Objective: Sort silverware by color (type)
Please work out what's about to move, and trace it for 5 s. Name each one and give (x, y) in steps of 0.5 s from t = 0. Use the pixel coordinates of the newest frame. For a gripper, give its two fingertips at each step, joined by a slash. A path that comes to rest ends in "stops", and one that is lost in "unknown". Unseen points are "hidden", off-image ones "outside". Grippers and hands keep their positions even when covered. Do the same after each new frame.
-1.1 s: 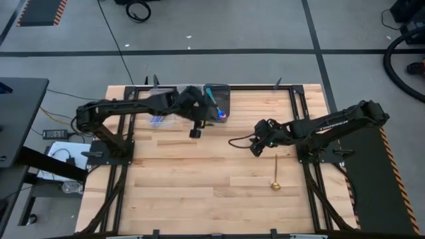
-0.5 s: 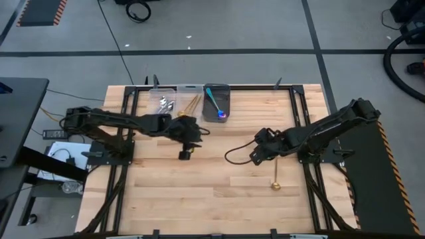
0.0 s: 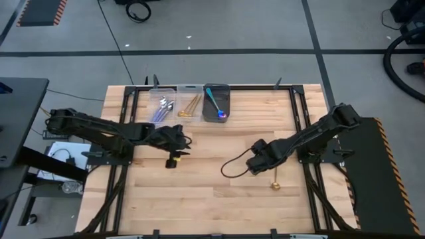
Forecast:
long gold spoon: (276, 175) hidden hidden hidden hidden hidden hidden (234, 157) (219, 137) (207, 119) (195, 105)
robot's left gripper: (192, 148)/(192, 153) (183, 153)/(183, 158) (179, 154)/(179, 160) (175, 159)/(175, 165) (174, 164)/(173, 170) (174, 165)/(172, 170) (174, 164)/(173, 170) (173, 161)/(172, 166) (172, 160)/(172, 165) (175, 154)/(174, 160) (176, 145)/(177, 150)
robot's right gripper: (261, 161)/(267, 157) (270, 178)/(276, 175) (274, 179)/(281, 177) (273, 180)/(279, 178) (273, 180)/(274, 180) (269, 177)/(269, 177) (258, 175)/(259, 174) (237, 164)/(237, 164) (218, 142)/(219, 142) (207, 124)/(208, 124) (192, 111)/(192, 111)

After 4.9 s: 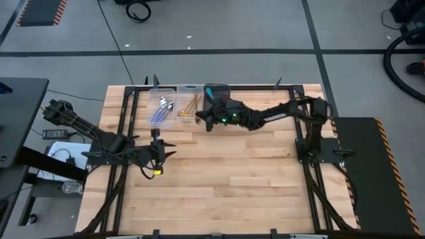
long gold spoon: (197, 108) (185, 96) (188, 97) (190, 99) (190, 102) (191, 104) stops
robot's left gripper: (176, 146)/(176, 152) (173, 137)/(175, 142) (173, 137)/(175, 142) (173, 137)/(175, 142) (173, 139)/(174, 145) (167, 138)/(168, 144) (159, 125)/(160, 130) (162, 132)/(162, 137) (165, 139)/(165, 145) stops
robot's right gripper: (197, 114)/(197, 114) (184, 102)/(184, 102) (190, 99)/(190, 99) (189, 102)/(191, 101) (186, 101)/(189, 99) (209, 101)/(210, 98) (238, 107)/(239, 104) (255, 116)/(257, 113) (253, 122)/(254, 119) (250, 126)/(252, 123) (250, 127)/(252, 123)

